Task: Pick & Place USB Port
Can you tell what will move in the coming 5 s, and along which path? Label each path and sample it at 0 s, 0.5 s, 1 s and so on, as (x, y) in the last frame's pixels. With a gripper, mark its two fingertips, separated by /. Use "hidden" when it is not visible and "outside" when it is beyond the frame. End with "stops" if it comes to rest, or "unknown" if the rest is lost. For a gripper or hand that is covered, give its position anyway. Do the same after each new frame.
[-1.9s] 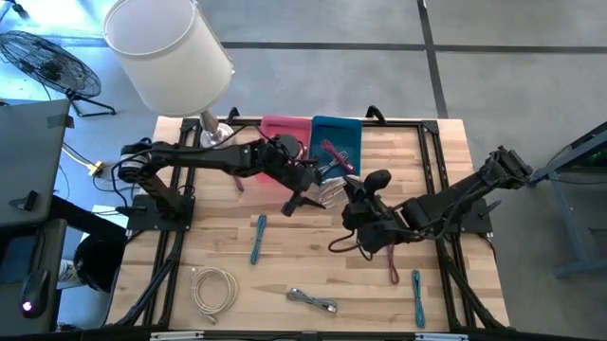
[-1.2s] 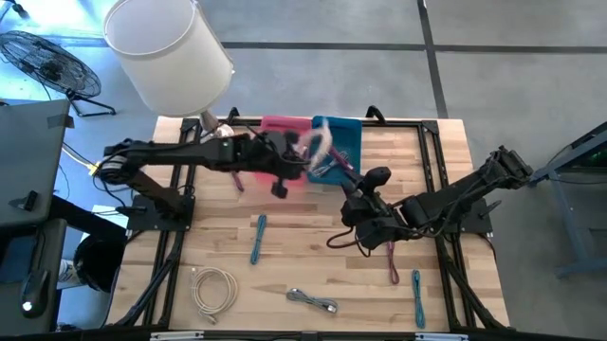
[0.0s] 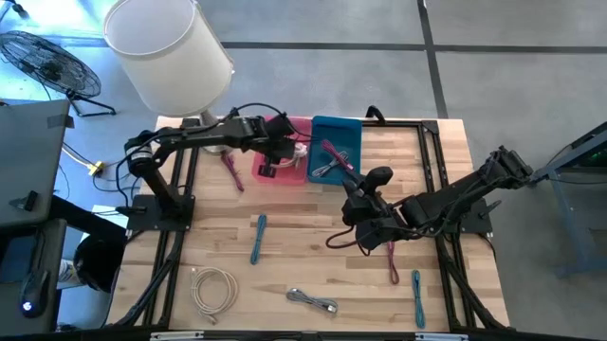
robot's left gripper: (283, 150)/(282, 156) (280, 147)/(278, 153) (278, 152)/(277, 158) (254, 148)/(253, 154) (249, 155)/(248, 161) (249, 157)/(248, 163) (250, 157)/(249, 163) (251, 157)/(251, 163) (252, 157)/(251, 162) (253, 160)/(252, 166) (249, 169)/(247, 175)
robot's right gripper: (343, 179)/(346, 172) (343, 179)/(347, 172) (343, 180)/(347, 173) (358, 184)/(363, 176) (384, 221)/(388, 214) (386, 245)/(390, 239) (390, 252)/(394, 245) (394, 252)/(402, 242) (390, 259)/(399, 250) (391, 259)/(396, 253) (393, 240)/(393, 239)

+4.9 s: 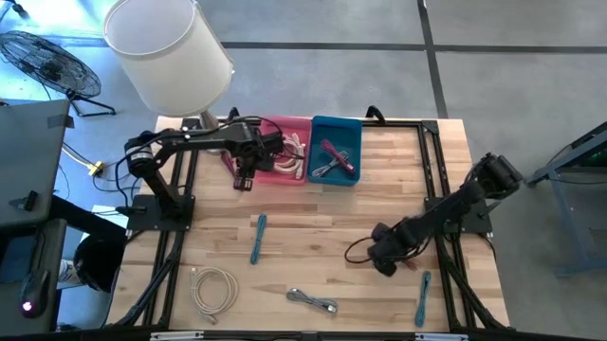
maroon bundled cable: (399, 255) hidden (339, 155) (336, 156) stops
robot's right gripper: (393, 246)/(393, 245) (367, 197)/(367, 196) (344, 160)/(344, 159) (334, 151)/(337, 148) (341, 159)/(348, 149) (373, 208)/(380, 198) (389, 250)/(401, 242) (405, 288)/(416, 283) (417, 300)/(428, 296) stops

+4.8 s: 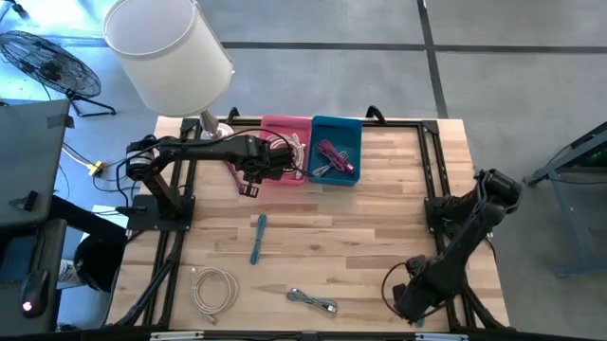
teal bundled cable: (423, 299) (423, 299) (423, 299) (423, 299) (423, 299) (423, 299) (417, 288) (401, 243) (379, 194) (359, 175) (339, 157)
robot's right gripper: (425, 298)/(438, 294) (418, 303)/(429, 299) (422, 301)/(433, 298) (419, 298)/(431, 295) (419, 298)/(430, 295) (420, 301)/(429, 298) (421, 294)/(422, 294) (406, 247)/(406, 247) (375, 175)/(376, 174) (344, 150)/(344, 149) (339, 151)/(342, 148)

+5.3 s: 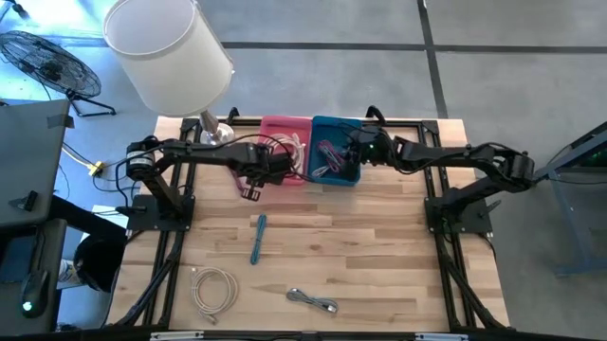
robot's left gripper: (261, 169)/(260, 175) (248, 169)/(247, 175) (248, 171)/(246, 177) (246, 155)/(242, 160) (234, 150)/(230, 155) (232, 141)/(227, 151) (235, 149)/(226, 158) (223, 161)/(215, 170) (227, 170)/(219, 178) (239, 170)/(230, 178) (234, 170)/(225, 179)
robot's right gripper: (336, 154)/(340, 148) (329, 155)/(333, 144) (327, 172)/(327, 160) (327, 172)/(327, 161) (328, 174)/(328, 162) (327, 176)/(327, 165) (330, 181)/(329, 169) (331, 182)/(330, 170) (330, 181)/(329, 169) (329, 187)/(328, 175) (330, 188)/(329, 176)

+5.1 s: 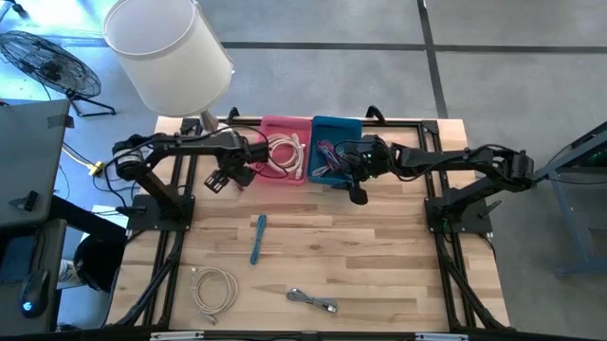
maroon bundled cable: (231, 170) (231, 170) (231, 170) (231, 170) hidden hidden (259, 175) (276, 187) (290, 192) (299, 196) (304, 196)
robot's left gripper: (231, 169)/(223, 177) (235, 168)/(227, 177) (237, 170)/(229, 178) (236, 169)/(229, 177) (231, 170)/(230, 171) (231, 171)/(231, 172) (263, 169)/(263, 171) (284, 178)/(284, 179) (295, 188)/(295, 189) (303, 194)/(303, 195) (308, 194)/(307, 195)
robot's right gripper: (331, 188)/(329, 176) (330, 188)/(329, 176) (330, 188)/(329, 176) (329, 191)/(327, 178) (329, 191)/(327, 179) (329, 191)/(327, 178) (329, 206)/(324, 193) (315, 191)/(314, 177) (312, 196)/(311, 182) stops

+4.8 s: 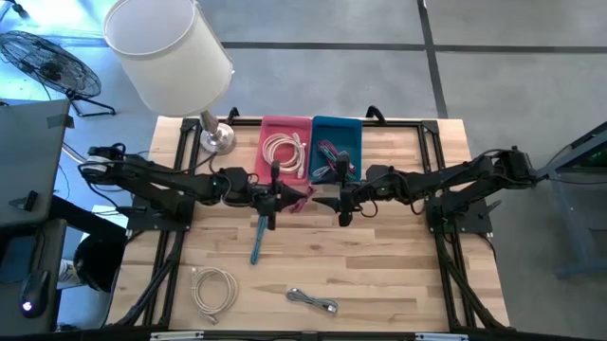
maroon bundled cable: (303, 198) (307, 193) (309, 191) (314, 182) (321, 167) (329, 153) (330, 152) (329, 154) stops
robot's left gripper: (307, 197)/(307, 198) (310, 191)/(310, 191) (311, 192)/(311, 192) (312, 186)/(311, 192) (307, 180)/(306, 191) (295, 172)/(295, 183) (295, 173)/(295, 183) (284, 173)/(283, 184) (250, 202)/(247, 212) (239, 230)/(234, 239) (230, 227)/(227, 236)
robot's right gripper: (312, 200)/(311, 185) (312, 202)/(311, 189) (312, 191)/(312, 183) (311, 186)/(311, 185) (323, 160)/(323, 160) (345, 144)/(346, 144) (343, 150)/(346, 147) (338, 156)/(344, 145) (324, 163)/(329, 149) (318, 175)/(321, 160) (317, 182)/(319, 166)

